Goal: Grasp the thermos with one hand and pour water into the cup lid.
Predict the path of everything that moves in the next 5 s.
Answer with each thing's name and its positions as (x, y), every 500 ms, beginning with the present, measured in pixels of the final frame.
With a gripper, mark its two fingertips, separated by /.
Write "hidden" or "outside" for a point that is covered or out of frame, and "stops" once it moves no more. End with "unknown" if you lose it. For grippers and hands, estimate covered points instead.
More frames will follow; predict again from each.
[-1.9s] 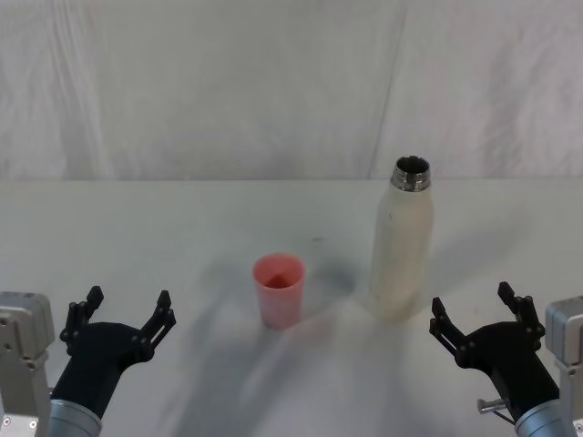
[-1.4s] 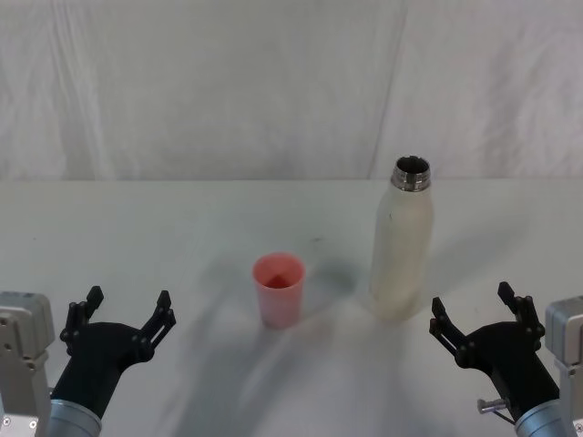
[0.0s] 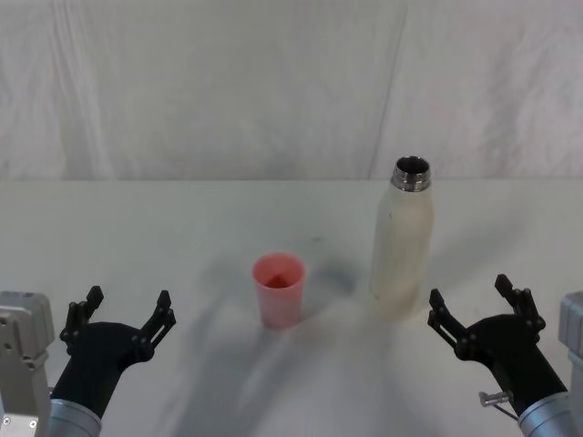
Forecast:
robot's right gripper: (434, 280)/(498, 268) (432, 260)/(492, 247) (416, 247)/(472, 228) (403, 235)/(456, 213) (394, 226)/(445, 205) (380, 221)/(430, 202) (378, 220)/(428, 201) (376, 219)/(426, 200) (370, 221)/(419, 203) stops

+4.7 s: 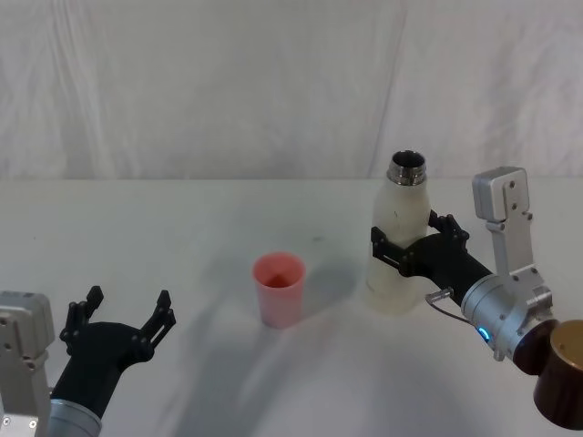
cream thermos bottle: (398, 235) (398, 235) (398, 232) (399, 219) (402, 201) (395, 196) (385, 203) (383, 209) stops
robot's right gripper: (372, 220)/(422, 204) (373, 219)/(420, 204) (373, 219)/(420, 204) (372, 214)/(420, 199) (375, 188)/(423, 161) (367, 199)/(408, 156) (354, 217)/(385, 167) (355, 226)/(383, 176) (356, 227)/(383, 177) (357, 226)/(385, 177) (358, 226)/(378, 174)

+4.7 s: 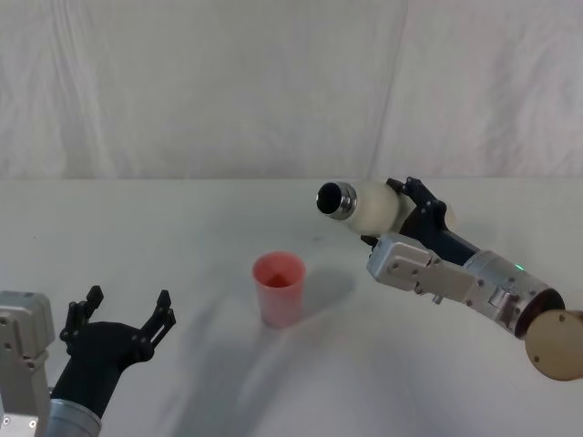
cream thermos bottle: (386, 208) (380, 210) (373, 212) (368, 213) (367, 211) (366, 209) stops
robot's right gripper: (360, 224)/(386, 175) (355, 226)/(371, 175) (347, 232)/(357, 181) (345, 232)/(350, 182) (345, 232)/(348, 184) (344, 230)/(347, 182) stops

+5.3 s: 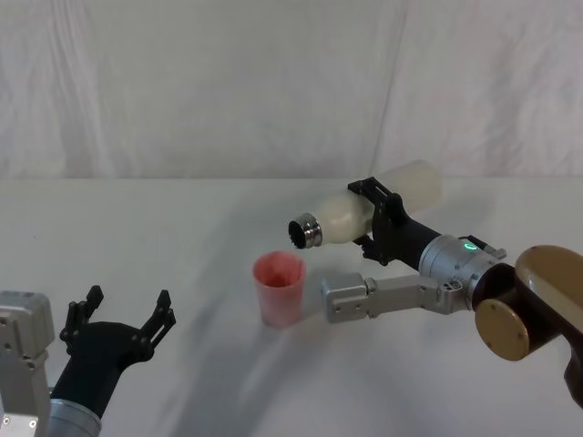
cream thermos bottle: (368, 204) (368, 204) (366, 207) (367, 208) (372, 207) (380, 208) (392, 217) (408, 215) (430, 209) (427, 211) (437, 214)
robot's right gripper: (348, 227)/(348, 179) (347, 227)/(347, 179) (345, 228)/(345, 180) (345, 232)/(349, 182) (347, 225)/(364, 173) (354, 221)/(382, 170) (358, 225)/(392, 177) (374, 215)/(415, 177) (400, 201)/(448, 174) (399, 197)/(448, 176) (411, 199)/(463, 180)

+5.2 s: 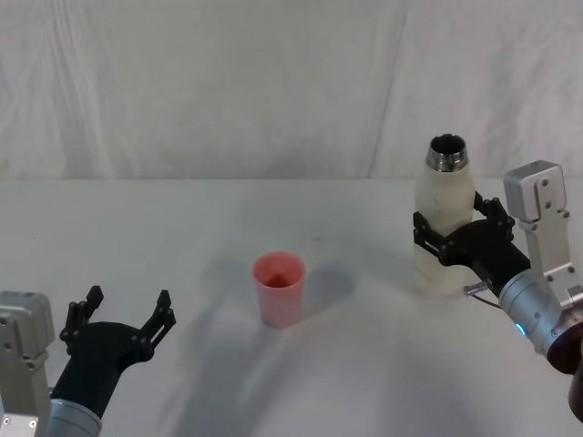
cream thermos bottle: (444, 217) (437, 226) (431, 225) (425, 225) (419, 224) (422, 226) stops
robot's right gripper: (416, 204)/(468, 186) (411, 211)/(463, 196) (403, 209)/(454, 196) (395, 210)/(445, 196) (393, 209)/(442, 194) (396, 209)/(446, 196) (399, 209)/(449, 197) stops

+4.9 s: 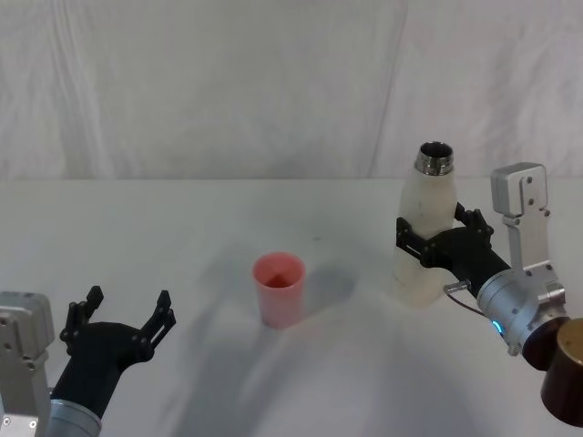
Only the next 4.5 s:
robot's right gripper: (398, 210)/(451, 197) (401, 213)/(453, 203) (402, 219)/(454, 209) (417, 228)/(470, 219) (436, 229)/(490, 223) (448, 234)/(508, 228) (441, 251)/(504, 238) (434, 260)/(495, 247) (429, 272)/(489, 259) (418, 277)/(477, 263)

